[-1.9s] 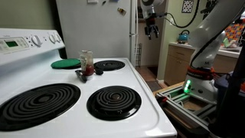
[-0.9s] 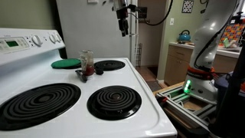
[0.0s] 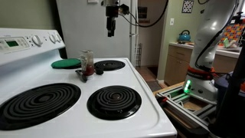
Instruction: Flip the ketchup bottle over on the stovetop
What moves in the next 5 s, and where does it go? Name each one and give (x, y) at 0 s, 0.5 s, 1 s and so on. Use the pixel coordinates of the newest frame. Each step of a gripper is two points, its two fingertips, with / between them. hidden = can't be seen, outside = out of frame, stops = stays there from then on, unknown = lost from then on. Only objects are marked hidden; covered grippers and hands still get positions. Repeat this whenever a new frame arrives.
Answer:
ketchup bottle with white cap: (87, 65) (87, 65) (87, 65) (87, 65) (87, 65) (87, 65) (87, 65) (89, 65) (96, 64) (103, 62) (104, 61)
black-tipped kitchen tongs: (87, 74) (87, 74) (87, 74) (87, 74) (87, 74) (87, 74) (87, 74) (87, 74) (88, 73) (91, 73) (92, 72)
gripper: (112, 36)/(110, 37) (97, 42)/(95, 43) (95, 42)/(92, 41) (91, 44)/(85, 40) (90, 49)/(82, 46) (90, 53)/(80, 50) (90, 56)/(80, 54) (89, 57)/(82, 55) (97, 56)/(91, 55) (106, 53)/(101, 54) (105, 53)/(101, 56)

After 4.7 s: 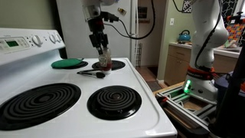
ketchup bottle with white cap: (105, 61) (103, 61) (102, 64) (106, 66) (107, 66) (106, 67) (106, 68) stops
gripper: (106, 53)/(102, 55) (103, 53)/(98, 56) (98, 56)/(93, 59) (101, 63)/(97, 67) (100, 65)/(95, 69) (98, 63)/(91, 68) (98, 54)/(91, 57) (105, 52)/(101, 54) (115, 55)/(113, 57) (114, 55)/(112, 57) (111, 59)/(107, 61)

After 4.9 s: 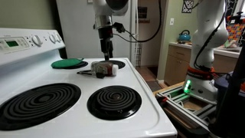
ketchup bottle with white cap: (104, 69) (104, 69) (104, 69) (104, 69) (102, 64) (109, 59) (106, 57) (109, 56) (111, 54) stops
gripper: (111, 58)/(108, 60) (110, 62)/(106, 65) (110, 65)/(106, 68) (110, 69)/(106, 70) (107, 66)/(102, 65) (114, 61)/(108, 59) (112, 59)/(105, 56) (114, 57)/(107, 54) (118, 54)/(110, 50) (117, 53)/(110, 50) (115, 51)/(107, 49)

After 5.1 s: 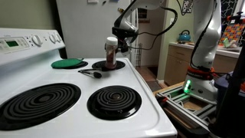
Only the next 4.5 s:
ketchup bottle with white cap: (111, 53) (115, 57) (117, 59) (117, 61) (119, 63) stops
gripper: (116, 52)/(108, 51) (120, 55)/(112, 55) (121, 56)/(113, 57) (121, 59)/(114, 60) (123, 61)/(116, 62) (127, 61)/(114, 62) (129, 57)/(114, 58) (132, 48)/(117, 49) (133, 41)/(118, 41) (132, 37)/(117, 38)

